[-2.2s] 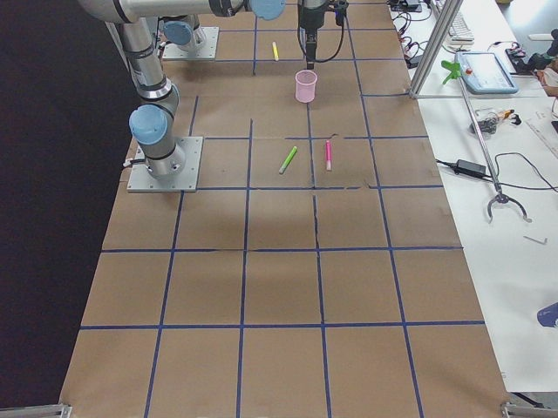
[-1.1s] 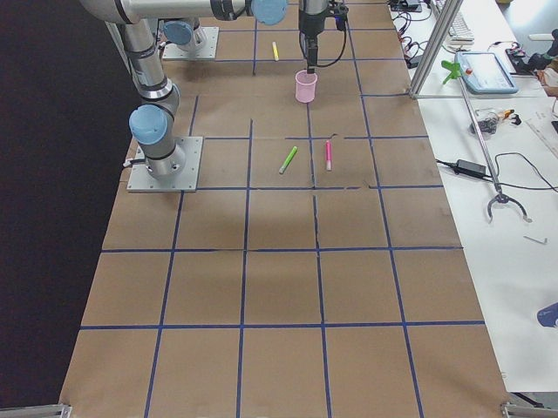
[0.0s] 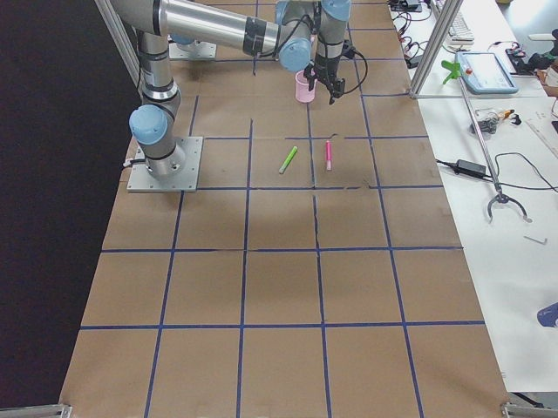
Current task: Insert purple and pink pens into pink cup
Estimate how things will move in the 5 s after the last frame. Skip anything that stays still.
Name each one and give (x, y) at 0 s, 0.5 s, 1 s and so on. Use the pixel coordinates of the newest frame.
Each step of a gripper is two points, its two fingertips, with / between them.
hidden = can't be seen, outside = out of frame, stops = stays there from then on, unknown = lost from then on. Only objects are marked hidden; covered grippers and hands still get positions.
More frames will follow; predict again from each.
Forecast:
robot's left gripper: outside outside outside (315, 14)/(334, 13) (310, 25)/(329, 26) (306, 28)/(324, 30) (300, 37)/(318, 39) (303, 44)/(320, 45) stops
robot's right gripper: (312, 91)/(330, 104) (311, 119)/(334, 124) (314, 136)/(337, 136) (317, 142)/(338, 142) (317, 143)/(339, 143) (316, 144)/(338, 143) (316, 145)/(337, 144) (316, 146)/(336, 145) (320, 148)/(334, 148) stops

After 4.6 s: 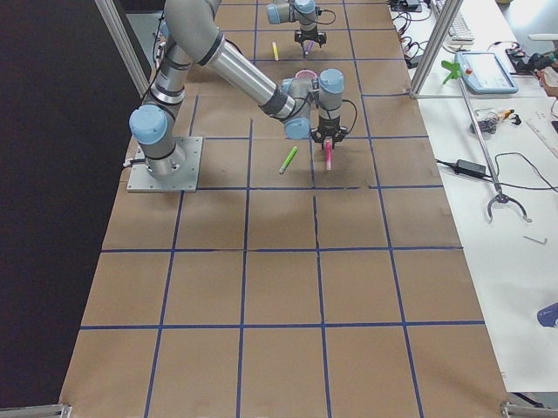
pink pen: (329, 155) (330, 153) (331, 150) (332, 141) (332, 105) (331, 67) (328, 47) (320, 52) (312, 57) (310, 66) (309, 76)
robot's left gripper: (304, 46)/(321, 47) (304, 45)/(319, 47) (307, 47)/(316, 48) (310, 48)/(313, 48) (309, 46)/(312, 47) (309, 35)/(312, 35) (301, 10)/(304, 10) outside outside outside outside
robot's right gripper: (323, 148)/(332, 148) (325, 148)/(330, 148) (325, 148)/(329, 148) (330, 133)/(335, 133) (332, 84)/(336, 84) (334, 42)/(338, 43) (330, 29)/(334, 29) (318, 40)/(322, 40) (313, 46)/(317, 47) (308, 54)/(312, 54) (307, 57)/(311, 58)

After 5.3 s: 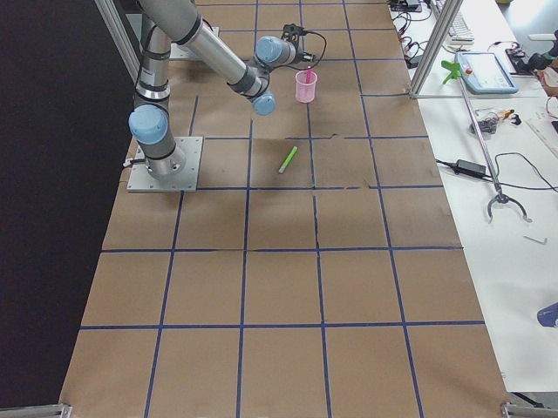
purple pen: hidden hidden hidden hidden hidden hidden hidden (306, 50) (306, 59) (306, 71) (306, 81)
robot's left gripper: outside outside outside outside (306, 8)/(310, 8) (314, 25)/(317, 25) (311, 38)/(315, 38) (306, 54)/(310, 54) (305, 62)/(309, 61) (305, 69)/(309, 69) (305, 72)/(310, 71)
robot's right gripper: (305, 57)/(313, 59) (307, 59)/(324, 65) (317, 54)/(335, 64) (307, 53)/(318, 69) (293, 48)/(293, 66) (284, 52)/(282, 70) (286, 55)/(286, 73) stops

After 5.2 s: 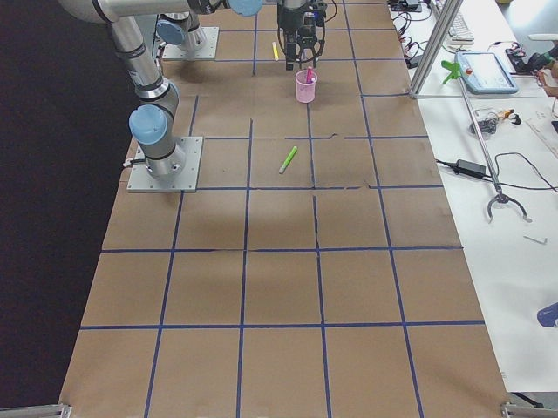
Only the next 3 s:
robot's left gripper: (302, 69)/(314, 69) (304, 48)/(324, 44) (304, 15)/(322, 16) (300, 3)/(309, 14) outside/(294, 9) outside outside

